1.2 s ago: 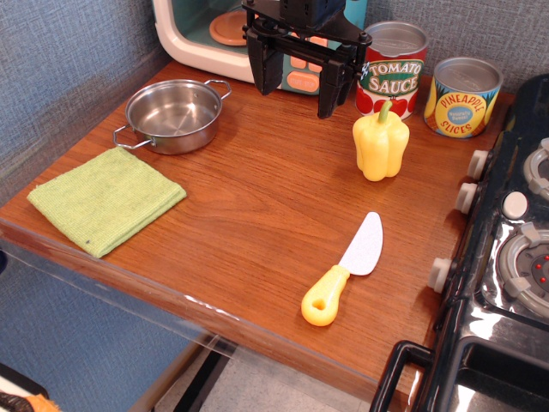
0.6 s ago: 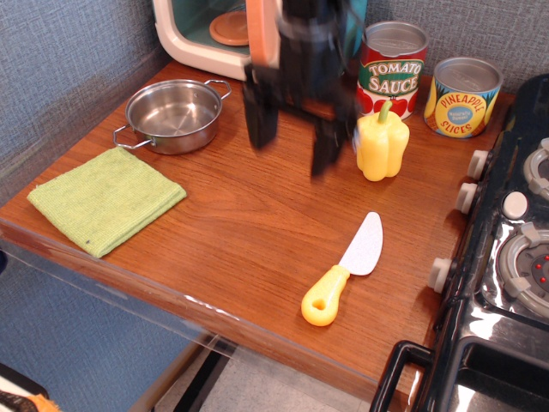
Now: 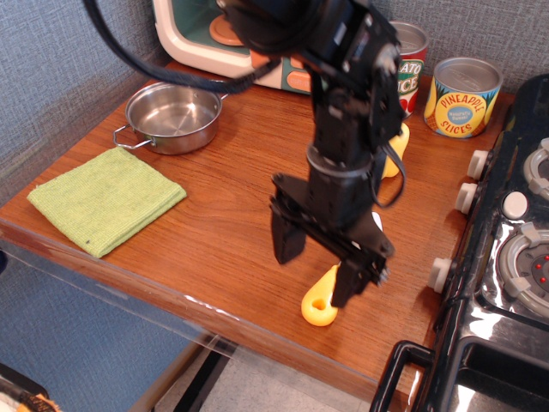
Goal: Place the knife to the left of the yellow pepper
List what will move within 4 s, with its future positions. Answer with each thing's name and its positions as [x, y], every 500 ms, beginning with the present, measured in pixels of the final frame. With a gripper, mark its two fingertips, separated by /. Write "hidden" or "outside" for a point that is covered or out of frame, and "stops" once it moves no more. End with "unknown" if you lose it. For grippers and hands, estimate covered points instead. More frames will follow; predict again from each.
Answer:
toy knife with yellow handle: [345, 268] [351, 268] [359, 253] [366, 237] [360, 138] [327, 79] [302, 117] [298, 134] [297, 141]
black robot gripper: [285, 261]/[340, 306] [306, 295]/[359, 342] [311, 283]/[359, 323] [316, 272]/[359, 304] [313, 177]/[357, 201] [285, 117]/[322, 132] [260, 147]/[291, 165] [257, 160]/[290, 179] [257, 158]/[298, 182]

